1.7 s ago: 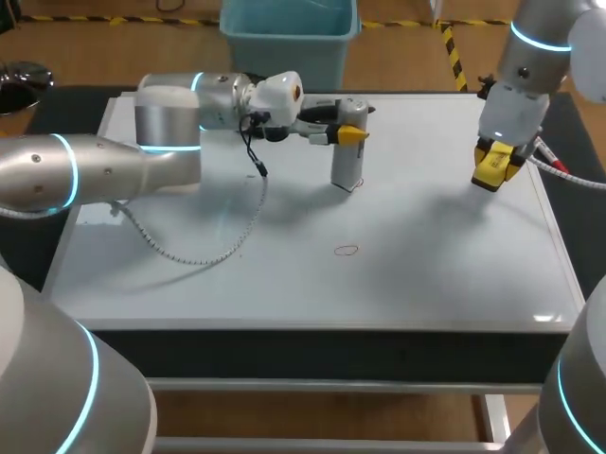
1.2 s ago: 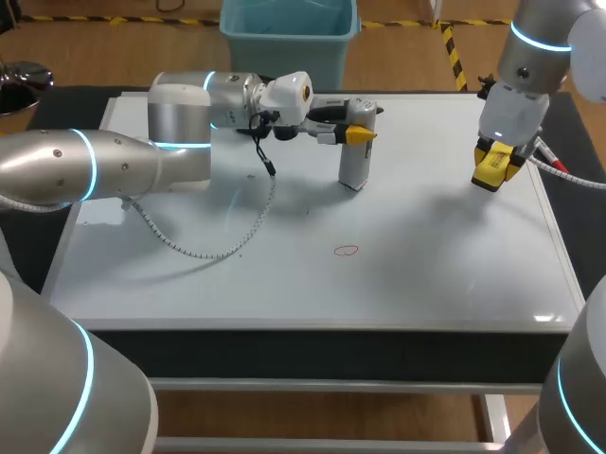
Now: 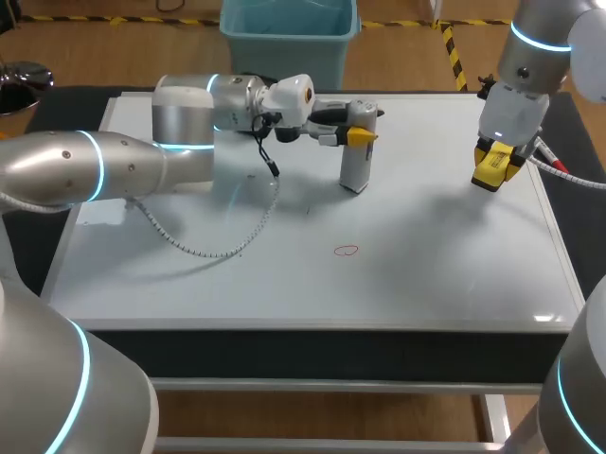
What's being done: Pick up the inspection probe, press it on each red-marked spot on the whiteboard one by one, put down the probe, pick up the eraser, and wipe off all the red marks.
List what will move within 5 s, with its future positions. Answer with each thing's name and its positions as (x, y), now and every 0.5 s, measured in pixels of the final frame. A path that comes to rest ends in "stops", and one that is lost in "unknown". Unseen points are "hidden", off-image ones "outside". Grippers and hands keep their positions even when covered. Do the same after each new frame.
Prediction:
grey inspection probe: (359, 147) (351, 131) (302, 121) (236, 121) (189, 130) (177, 131) stops
yellow whiteboard eraser: (493, 166) (493, 166) (493, 166) (493, 166) (493, 166) (478, 164) (404, 169) (346, 175) (353, 178) (361, 180) (377, 183)
robot's left gripper: (374, 122) (369, 109) (318, 92) (247, 93) (196, 100) (184, 101) stops
robot's right gripper: (496, 169) (496, 169) (496, 169) (496, 169) (495, 169) (481, 167) (385, 173) (342, 177) (344, 185) (358, 186) (379, 186)

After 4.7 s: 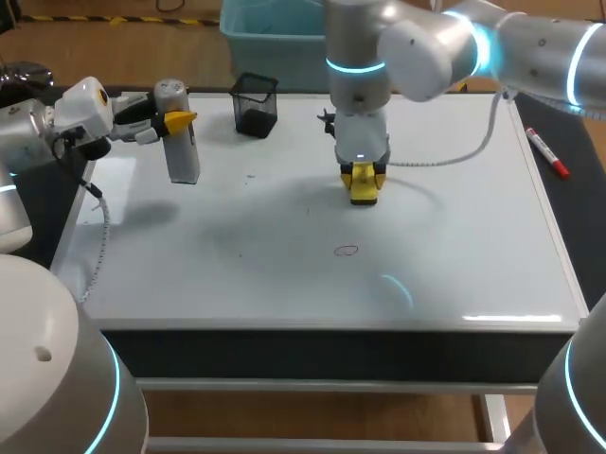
grey inspection probe: (177, 131) (177, 131) (177, 131) (178, 132) (182, 134) (221, 154) (291, 189) (332, 203) (350, 202) stops
yellow whiteboard eraser: (364, 182) (388, 179) (420, 164) (448, 149) (460, 149) stops
robot's left gripper: (184, 101) (184, 101) (184, 101) (184, 102) (184, 102) (226, 119) (310, 169) (356, 172) (366, 177) (367, 182) (367, 184)
robot's right gripper: (365, 184) (388, 185) (421, 163) (459, 150) (466, 151) stops

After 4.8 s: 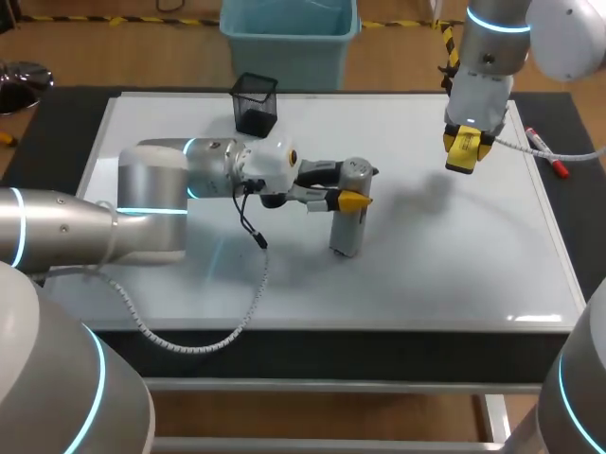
grey inspection probe: (351, 207) (349, 207) (347, 207) (313, 189) (278, 172) (243, 154) (199, 150) (176, 146) stops
yellow whiteboard eraser: (464, 149) (464, 149) (464, 149) (464, 149) (464, 149) (464, 149) (464, 149) (464, 149) (431, 166) (368, 201) (337, 232)
robot's left gripper: (368, 183) (365, 185) (363, 185) (364, 176) (326, 144) (251, 125) (195, 119) (183, 117) stops
robot's right gripper: (466, 151) (466, 151) (466, 151) (466, 151) (466, 151) (466, 151) (466, 151) (466, 151) (430, 169) (369, 204) (340, 234)

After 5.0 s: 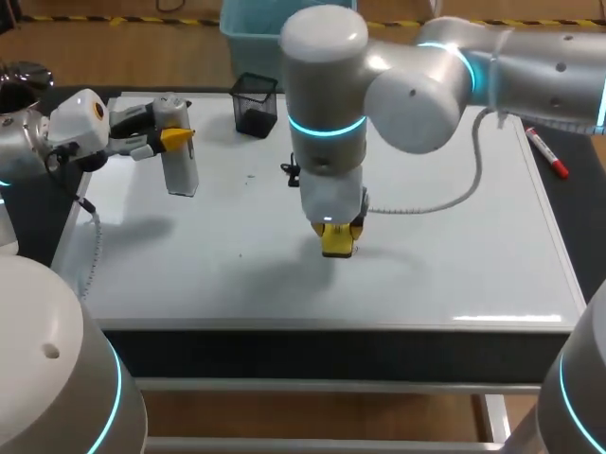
yellow whiteboard eraser: (337, 232) (339, 239) (341, 247) (351, 248) (376, 241) (400, 220) (415, 194) (415, 183) (405, 155) (396, 128) (382, 119)
robot's right gripper: (340, 234) (339, 248) (340, 251) (353, 251) (382, 246) (397, 227) (420, 194) (425, 189) (429, 159) (400, 127) (381, 118)

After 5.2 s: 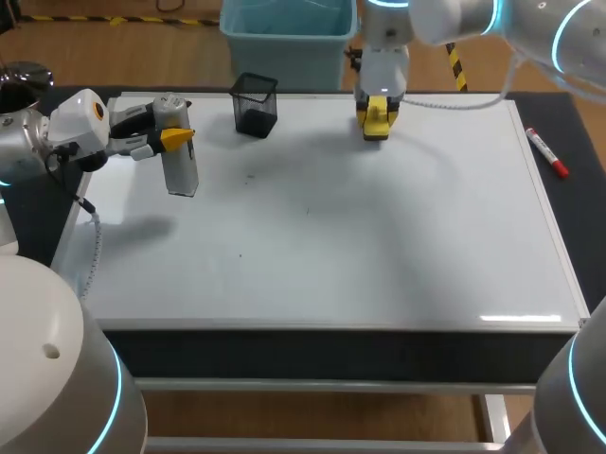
grey inspection probe: (176, 146) (176, 146) (176, 146) (176, 146) (176, 146) (181, 137) (202, 88) (222, 49) (233, 37) (242, 29) (248, 41)
robot's left gripper: (183, 116) (183, 116) (183, 116) (183, 116) (183, 116) (188, 108) (209, 57) (229, 21) (244, 4) (250, 5) (257, 13)
robot's right gripper: (377, 121) (373, 129) (374, 116) (398, 83) (416, 42) (423, 39) stops

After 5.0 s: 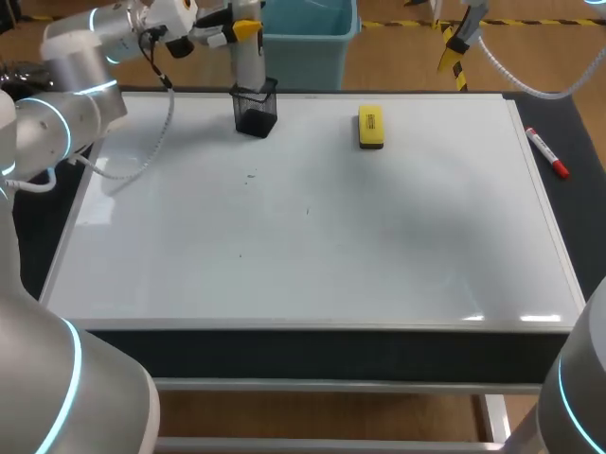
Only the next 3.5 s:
grey inspection probe: (248, 41) (254, 56) (254, 69) (254, 79) stops
robot's left gripper: (257, 13) (263, 24) (262, 39) (263, 49) (262, 53) (263, 56) (263, 56) (248, 50)

